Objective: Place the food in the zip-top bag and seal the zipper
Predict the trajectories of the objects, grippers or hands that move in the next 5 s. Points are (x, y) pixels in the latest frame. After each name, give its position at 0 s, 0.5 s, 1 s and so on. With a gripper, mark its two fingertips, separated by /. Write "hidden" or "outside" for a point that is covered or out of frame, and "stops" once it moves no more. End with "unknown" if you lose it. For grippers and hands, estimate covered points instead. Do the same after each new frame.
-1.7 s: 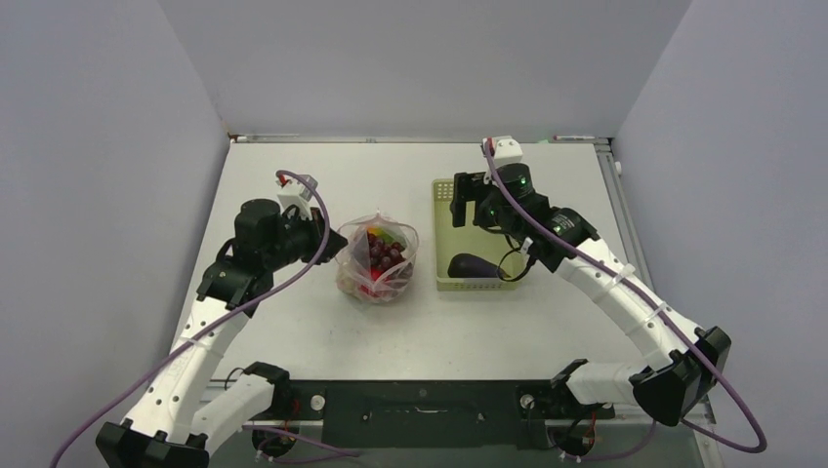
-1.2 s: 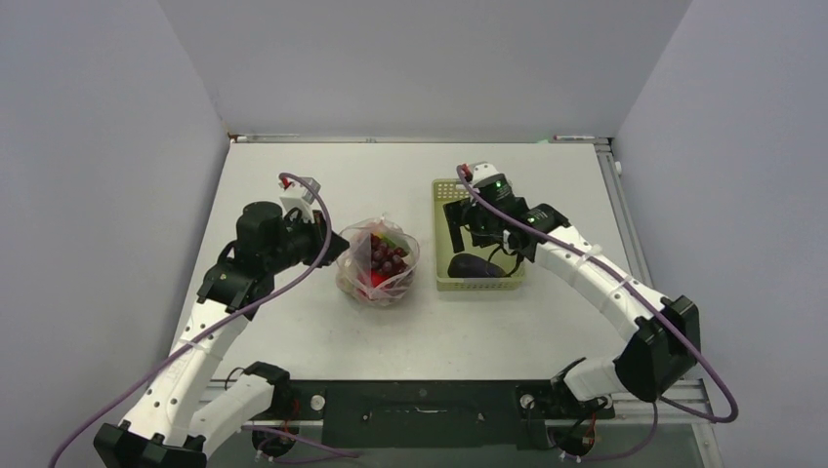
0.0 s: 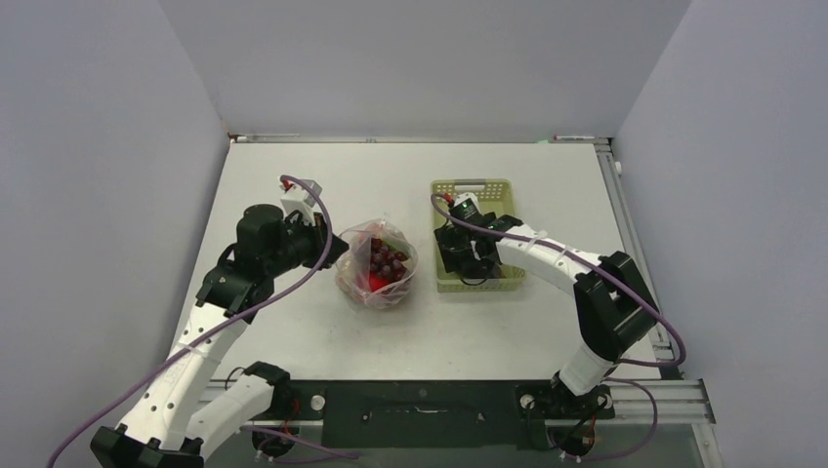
dark purple eggplant: (476, 268) (475, 262) (458, 232) (427, 206) (386, 213) (363, 239) (366, 262) (370, 257) (374, 253) stops
robot's right gripper: (453, 265)/(488, 253) (456, 258)/(483, 251) (457, 238)/(487, 232) (418, 210)/(451, 200) (374, 224)/(403, 208) (352, 246)/(379, 232) (353, 274)/(381, 262) (363, 279)/(395, 270) (368, 243)/(400, 241) (362, 240)/(397, 236) (366, 246)/(408, 236)

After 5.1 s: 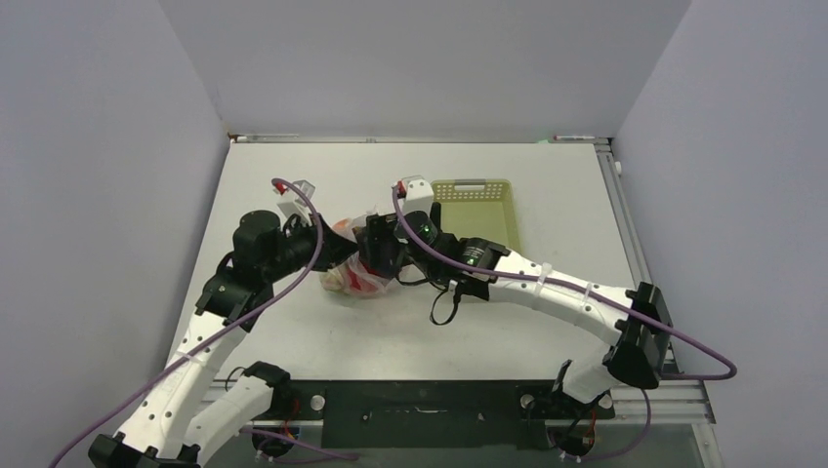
dark purple eggplant: (376, 251) (375, 262) (374, 282) (381, 309) (388, 336) (388, 342) (384, 344) (373, 339) (367, 333) (369, 329) (374, 327)
clear zip-top bag of toy food: (362, 257) (364, 263) (365, 280) (370, 301) (379, 322) (382, 326) (380, 328) (379, 329) (382, 329) stops
robot's left gripper: (357, 244)/(358, 244) (353, 243)/(355, 243) (352, 252)/(353, 253) (366, 280)/(367, 281) (377, 307)/(377, 309) (378, 314)/(379, 315) (378, 312)/(379, 314) (367, 290)/(379, 309) (353, 263)/(368, 295) (362, 287)/(371, 306) (364, 297)/(377, 313)
robot's right gripper: (367, 245)/(410, 235) (384, 228)/(428, 210) (395, 251)/(426, 211) (417, 297)/(422, 254) (423, 315)/(417, 280) (416, 320)/(412, 304) (412, 314)/(411, 308) (403, 297)/(402, 291) (400, 297)/(400, 291) (406, 291)/(407, 285) (411, 292)/(412, 286)

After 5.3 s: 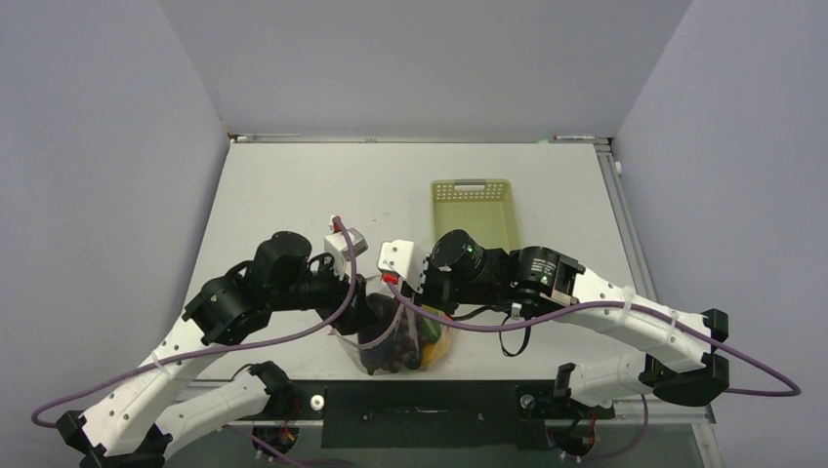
dark purple eggplant: (376, 326) (390, 328) (395, 328) (386, 330) (388, 331) (390, 329) (393, 326) (393, 322) (388, 321) stops
robot's left gripper: (362, 301)/(379, 318) (375, 310)/(384, 320) (387, 302)/(392, 308) (382, 299)/(399, 319) (388, 308)/(408, 330) (395, 310)/(411, 326) (397, 292)/(416, 309) (400, 290)/(426, 314) (386, 276)/(414, 304) (341, 280)/(374, 305) (331, 295)/(364, 310)

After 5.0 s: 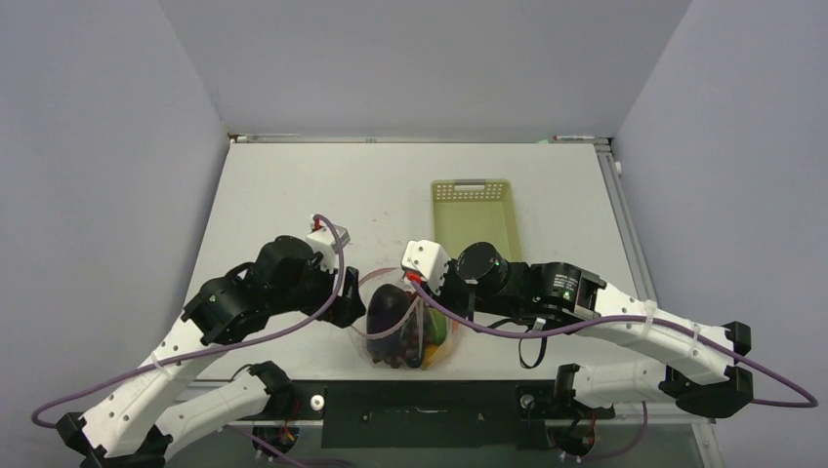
dark purple eggplant: (386, 319) (389, 321) (365, 272) (379, 292) (374, 287) (371, 292) (370, 292) stops
clear zip-top bag of toy food: (404, 319) (404, 319) (359, 281) (374, 292) (370, 285) (367, 286) stops
robot's left gripper: (333, 295)/(363, 309) (360, 316)/(361, 317) (339, 250)/(341, 251) (343, 278)/(345, 279) (335, 265)/(337, 266) (327, 260)/(329, 261) stops
robot's right gripper: (425, 295)/(427, 290) (425, 294)/(427, 288) (421, 274)/(424, 268) (419, 268)/(423, 263) (414, 265)/(417, 260) (415, 280)/(428, 254) (417, 297)/(429, 263) (414, 274)/(424, 247) (408, 279)/(412, 259) (406, 277)/(407, 269) (406, 274)/(406, 270)

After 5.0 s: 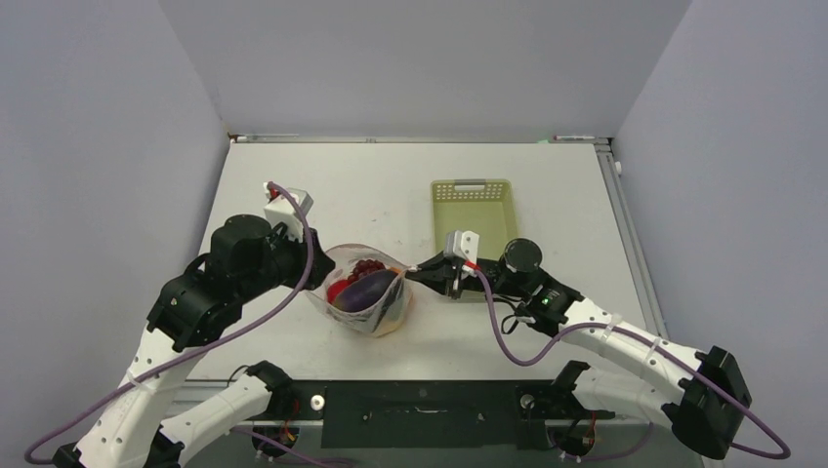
dark purple eggplant: (364, 292) (361, 300) (358, 310) (361, 313) (360, 313) (361, 313) (362, 313) (364, 313) (377, 315) (363, 322) (359, 322)
clear zip-top bag of toy food: (364, 290) (370, 297) (370, 306) (372, 309) (374, 310) (374, 310) (375, 310) (379, 311) (401, 318) (383, 318) (380, 319)
robot's left gripper: (321, 259)/(332, 262) (319, 248)/(342, 259) (360, 247)/(375, 274) (394, 268)/(401, 297) (394, 264)/(402, 289) (393, 268)/(398, 285) (397, 275)/(398, 279) (399, 274)/(400, 278) (394, 272)/(395, 276) (380, 282)/(381, 286) (378, 282)/(379, 286)
robot's right gripper: (406, 274)/(406, 270) (400, 277)/(400, 272) (394, 289)/(394, 285) (393, 286)/(394, 282) (393, 287)/(394, 283) (394, 287)/(394, 283) (393, 288)/(394, 284) (398, 286)/(399, 282) (410, 276)/(412, 272) (429, 253)/(431, 249) (410, 279)/(421, 247)

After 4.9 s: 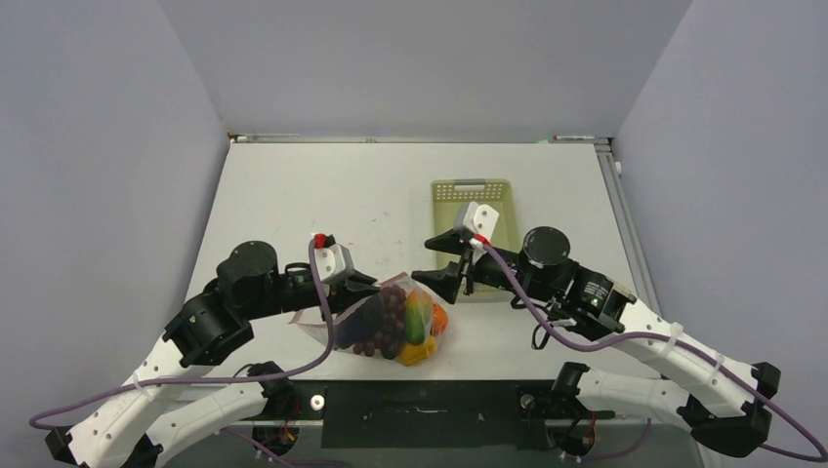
dark purple eggplant: (358, 322) (360, 323) (366, 319) (375, 311) (380, 306) (382, 304) (386, 298) (394, 290) (403, 282) (408, 275) (414, 264)
clear zip-top bag of toy food: (380, 319) (380, 320) (390, 318) (407, 314) (415, 309) (415, 303) (416, 297) (421, 287) (426, 277) (428, 271) (435, 265)
robot's left gripper: (378, 282)/(379, 286) (380, 285)/(382, 289) (381, 287)/(383, 291) (378, 282)/(379, 286) (374, 275)/(375, 279) (371, 274)/(373, 278) (369, 275)/(370, 279) (364, 279)/(366, 282) (357, 283)/(359, 287) (350, 287)/(352, 291) (346, 286)/(350, 293)
robot's right gripper: (413, 273)/(424, 244) (397, 303)/(402, 266) (383, 297)/(383, 292) (391, 288)/(392, 284) (407, 274)/(408, 269) (423, 259)/(425, 255) (435, 246)/(437, 242) (443, 234)/(446, 231) (453, 224)/(457, 221) (460, 217)/(463, 215) (460, 217)/(463, 214)

